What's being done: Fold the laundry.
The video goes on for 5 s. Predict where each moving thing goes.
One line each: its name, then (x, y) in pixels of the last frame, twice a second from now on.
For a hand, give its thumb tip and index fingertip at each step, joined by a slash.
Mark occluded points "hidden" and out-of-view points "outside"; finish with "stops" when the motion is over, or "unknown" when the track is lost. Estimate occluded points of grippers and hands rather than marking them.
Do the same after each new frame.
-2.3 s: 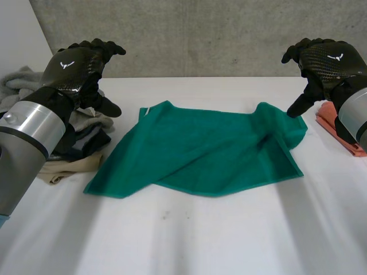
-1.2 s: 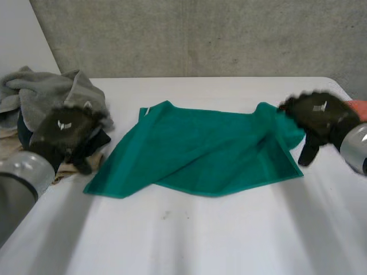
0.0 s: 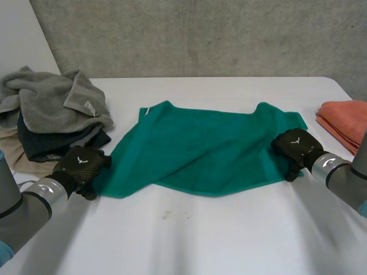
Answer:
green towel: (200, 150) (200, 150) (200, 150) (200, 150) (203, 149) (200, 145) (186, 137) (165, 126) (202, 132) (218, 138) (225, 143)
left robot hand: (93, 197)/(108, 165) (93, 197)/(108, 165) (93, 197)/(108, 165) (95, 199)/(111, 165) (105, 186)/(116, 164) (105, 148)/(112, 135) (92, 85)/(95, 71) (89, 69)/(91, 55) (115, 102)/(119, 92) (121, 118)/(126, 108) (120, 126)/(125, 116)
right robot hand: (289, 179)/(275, 151) (288, 175)/(274, 146) (291, 153)/(283, 139) (295, 172)/(282, 140) (295, 181)/(280, 144) (278, 187)/(265, 148) (240, 198)/(231, 153) (267, 146)/(261, 127) (300, 107)/(293, 93) (309, 126)/(299, 106) (311, 158)/(299, 132)

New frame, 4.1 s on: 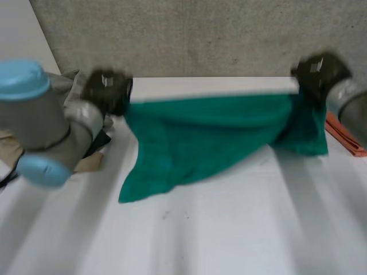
green towel: (212, 135) (219, 139) (227, 144) (234, 149) (231, 147) (227, 146) (223, 159) (216, 75) (208, 100) (214, 155) (219, 170)
left robot hand: (122, 111)/(127, 102) (121, 120)/(126, 110) (120, 128)/(124, 117) (119, 136)/(123, 125) (108, 142)/(112, 130) (96, 148)/(101, 136) (84, 175)/(92, 162) (76, 40)/(83, 37) (104, 101)/(108, 93) (94, 168)/(104, 155) (101, 165)/(114, 141)
right robot hand: (307, 100)/(299, 86) (309, 132)/(299, 112) (311, 164)/(300, 137) (314, 196)/(300, 163) (325, 188)/(313, 163) (337, 181)/(325, 162) (351, 197)/(339, 184) outside (309, 126)/(302, 115) (339, 176)/(326, 164) (342, 181)/(327, 158)

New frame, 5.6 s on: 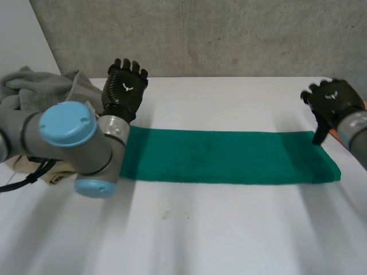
green towel: (221, 156) (221, 156) (261, 166) (225, 159) (217, 166) (219, 166) (213, 165) (208, 165) (198, 165) stops
left robot hand: (132, 117)/(144, 73) (128, 144)/(140, 95) (114, 137)/(123, 85) (116, 133)/(126, 77) (133, 134)/(145, 77) (144, 137)/(157, 81) (145, 135)/(158, 78) (147, 133)/(159, 75) (137, 129)/(146, 70) (179, 152)/(190, 100) (173, 153)/(187, 102)
right robot hand: (316, 142)/(303, 96) (326, 181)/(318, 165) outside (223, 153)/(202, 122) (250, 166)/(229, 130) (273, 166)/(260, 145) (248, 170)/(237, 148) (222, 174)/(214, 150) (188, 184)/(165, 142) (219, 168)/(207, 123) (225, 166)/(212, 119)

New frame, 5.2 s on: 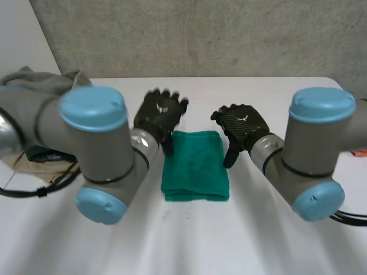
green towel: (196, 166) (196, 166) (194, 158) (256, 104) (329, 92) (352, 107) stops
gray towel: (54, 102) (54, 102) (54, 102) (54, 102) (54, 102) (54, 102) (56, 101) (58, 100) (81, 95) (142, 128) (180, 185)
left robot hand: (169, 152)/(185, 103) (189, 138)/(221, 84) (188, 140)/(218, 86) (185, 135)/(216, 81) (183, 138)/(212, 85) (186, 143)/(214, 88) (151, 134)/(174, 88) (90, 118)/(101, 90) (79, 86)/(85, 67) (145, 89)/(160, 53) (164, 149)/(188, 100)
right robot hand: (227, 166)/(213, 117) (204, 203)/(186, 159) (198, 179)/(187, 155) (268, 108)/(259, 88) outside outside outside outside (274, 173)/(256, 122) (292, 169)/(277, 117) (276, 197)/(259, 143)

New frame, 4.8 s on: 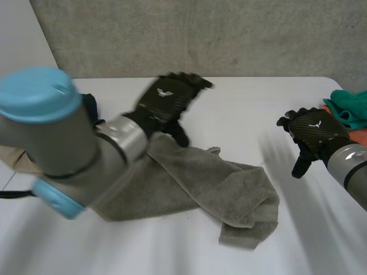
gray towel: (182, 186) (177, 183) (175, 181) (184, 165) (203, 99) (201, 105) (227, 144) (218, 146) (201, 138) (184, 129) (186, 101)
left robot hand: (185, 143)/(210, 85) (133, 158)/(154, 121) (146, 145)/(164, 116) (142, 137)/(162, 107) (118, 40)/(126, 24) (123, 100)/(131, 86) (123, 137)/(130, 121) (108, 129)/(114, 115) (102, 112)/(107, 98) (96, 95)/(100, 81) (91, 65)/(96, 54)
right robot hand: (296, 175)/(279, 123) (247, 230)/(229, 174) (244, 206)/(232, 176) (262, 148)/(248, 122) (294, 63)/(284, 43) (288, 121)/(272, 108) (300, 171)/(287, 126) (310, 193)/(294, 153) (309, 176)/(297, 148) (307, 159)/(301, 142) outside

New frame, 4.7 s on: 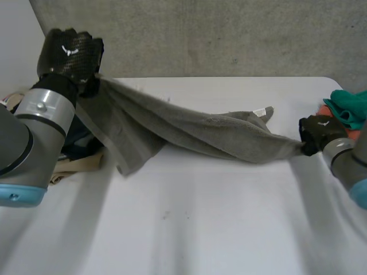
gray towel: (178, 126) (192, 84) (206, 43) (208, 106) (219, 167) (222, 163) (237, 162) (254, 166) (265, 169) (247, 169) (229, 169)
left robot hand: (93, 89)/(97, 74) (90, 48)/(95, 41) (87, 8)/(92, 7) (111, 115)/(117, 104) (107, 190)/(118, 174) (130, 144)/(138, 128) (133, 137)/(142, 110) (128, 146)/(140, 105) (127, 153)/(140, 100) (136, 152)/(151, 99) (145, 152)/(162, 97)
right robot hand: (307, 152)/(302, 140) outside outside (304, 147)/(294, 132) (351, 183)/(335, 167) (323, 144)/(315, 128) outside outside outside outside (282, 163)/(268, 143)

